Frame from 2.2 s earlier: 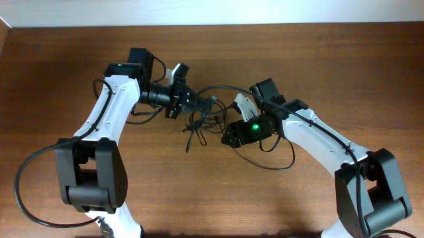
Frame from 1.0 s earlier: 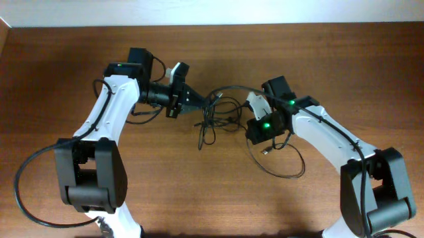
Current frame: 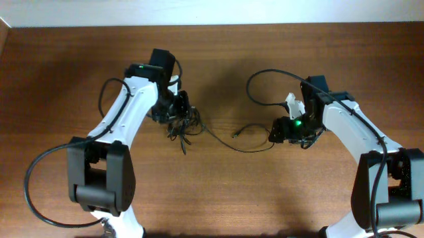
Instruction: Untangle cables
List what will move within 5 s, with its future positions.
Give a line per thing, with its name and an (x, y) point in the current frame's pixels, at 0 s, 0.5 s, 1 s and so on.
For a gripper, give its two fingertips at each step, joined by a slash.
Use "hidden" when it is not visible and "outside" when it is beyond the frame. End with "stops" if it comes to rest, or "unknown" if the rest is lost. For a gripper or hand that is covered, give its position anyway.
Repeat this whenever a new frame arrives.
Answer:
tangled black cables: (195, 130) (197, 129) (199, 130) (201, 131) (211, 133) (229, 136) (225, 129) (225, 126) (225, 138) (229, 134) (230, 135)
robot's left gripper: (176, 120)/(188, 117) (205, 123)/(221, 125) (174, 121)/(192, 122) (172, 130)/(182, 130) (200, 135)/(200, 135) (229, 136)/(229, 136) (212, 80)/(212, 80) (179, 95)/(179, 95) (153, 129)/(175, 126) (205, 116)/(211, 116) (229, 132)/(234, 133)
robot's right gripper: (271, 139)/(289, 141) (272, 142)/(291, 143) (272, 142)/(294, 143) (271, 142)/(294, 143) (251, 134)/(265, 139) (238, 128)/(255, 137) (262, 143)/(264, 144) (269, 144)/(269, 144) (258, 137)/(264, 139) (251, 130)/(270, 139) (255, 130)/(277, 141)

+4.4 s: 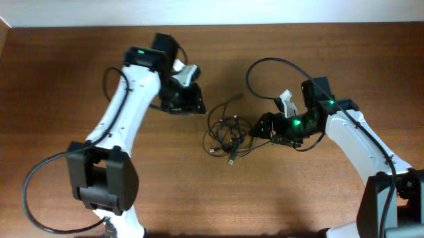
tangled black cables: (229, 134) (230, 135) (230, 135) (230, 126) (228, 132) (228, 135) (228, 136) (229, 136) (228, 129) (221, 124) (219, 129)
robot's left gripper: (192, 112)/(204, 111) (226, 133)/(230, 134) (227, 129)/(227, 129) (230, 116)/(230, 116) (226, 118)/(234, 116) (222, 120)/(227, 120) (225, 130)/(226, 130) (225, 131)/(225, 131) (217, 135)/(217, 135) (207, 109)/(207, 109) (212, 112)/(212, 112)
robot's right gripper: (251, 133)/(270, 140) (255, 130)/(276, 141) (255, 130)/(277, 141) (255, 134)/(278, 146) (232, 135)/(255, 140) (249, 125)/(265, 135) (254, 128)/(261, 133) (231, 131)/(240, 134) (241, 123)/(241, 123) (246, 133)/(246, 133) (237, 118)/(249, 121)

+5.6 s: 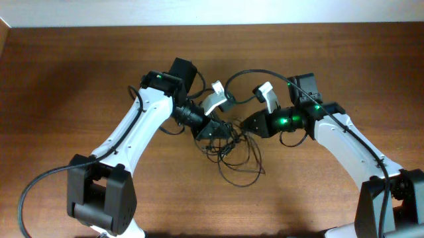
tangled black cables: (232, 151) (237, 155) (240, 156) (240, 156) (240, 156) (243, 149) (247, 147) (252, 147) (249, 148) (244, 149) (242, 149)
robot's left gripper: (229, 136)/(229, 136) (241, 135)/(241, 135) (240, 138)/(240, 138) (236, 130)/(248, 136) (242, 134)/(248, 135) (254, 128)/(254, 128) (257, 126)/(257, 126) (263, 128)/(263, 128) (249, 136)/(249, 136) (242, 134)/(243, 135) (230, 129)/(252, 138)
robot's right gripper: (241, 126)/(243, 125) (239, 136)/(239, 136) (257, 140)/(257, 140) (265, 143)/(267, 143) (285, 142)/(290, 144) (274, 140)/(277, 141) (262, 133)/(264, 131) (263, 129)/(263, 129) (303, 115)/(304, 115) (297, 120)/(309, 127) (297, 122)/(311, 130)

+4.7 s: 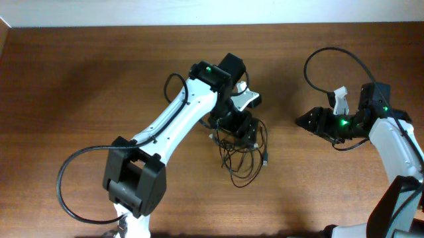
tangled black cables: (243, 150) (241, 149) (238, 147) (238, 147) (238, 146) (238, 144) (238, 134) (236, 124) (230, 125) (223, 127) (215, 131)
robot's left gripper: (234, 133)/(255, 141) (219, 122)/(241, 128) (196, 127)/(208, 130) (200, 126)/(206, 126) (215, 125)/(222, 126) (212, 117)/(221, 119) (213, 119)/(213, 119) (219, 103)/(219, 103) (233, 104)/(233, 104) (216, 101)/(217, 100) (175, 106)/(178, 104)
robot's right gripper: (297, 122)/(310, 129) (297, 122)/(311, 131) (296, 124)/(313, 134) (297, 126)/(314, 136) (297, 127)/(314, 137) (297, 127)/(314, 137) (296, 127)/(314, 138) (257, 135)/(279, 138) (241, 146)/(264, 149) (226, 133)/(238, 131) (244, 143)/(244, 143)

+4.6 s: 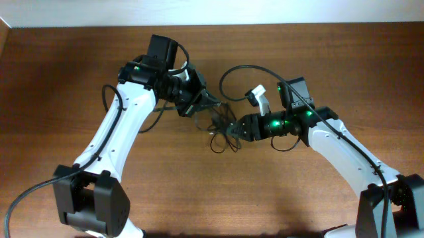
tangled black cables: (222, 127) (214, 132) (205, 136) (201, 140) (215, 141) (228, 142) (238, 145) (245, 149) (244, 156) (241, 162) (240, 166)
robot's left gripper: (219, 102)/(219, 101) (163, 110)/(169, 105) (180, 127)/(193, 127) (185, 137)/(185, 137) (206, 127)/(206, 127) (222, 132)/(222, 132) (239, 132)/(239, 132) (236, 137)/(236, 137) (232, 145)/(232, 145) (226, 163)/(226, 163) (228, 164)/(228, 164)
robot's right gripper: (229, 132)/(235, 131) (247, 144)/(247, 144) (277, 145)/(280, 146) (280, 145)/(285, 146) (252, 139)/(256, 139) (247, 130)/(260, 134) (261, 147)/(267, 150) (272, 156)/(282, 159) (273, 156)/(283, 158) (263, 142)/(269, 142) (244, 145)/(250, 143)

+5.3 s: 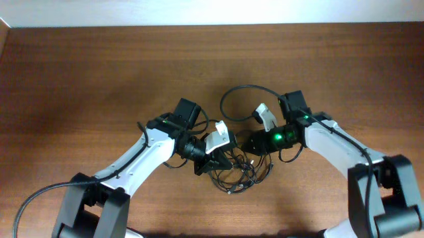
tangled black cables: (240, 168) (247, 167) (248, 147) (251, 141) (250, 141) (248, 143) (247, 143) (247, 143) (248, 141) (254, 129) (254, 122)
robot's left gripper: (230, 167)/(230, 167) (228, 166)/(228, 166) (220, 159)/(220, 159) (214, 143)/(228, 165) (181, 119)/(201, 118) (182, 122)/(203, 122) (170, 121)/(195, 120) stops
robot's right gripper: (242, 149)/(250, 147) (246, 141)/(246, 141) (260, 112)/(260, 112) (262, 111)/(262, 111) (260, 88)/(260, 88) (250, 124)/(255, 126) (242, 135)/(247, 137) (249, 125)/(254, 127) (257, 113)/(257, 113) (270, 81)/(270, 81) (254, 67)/(254, 67)

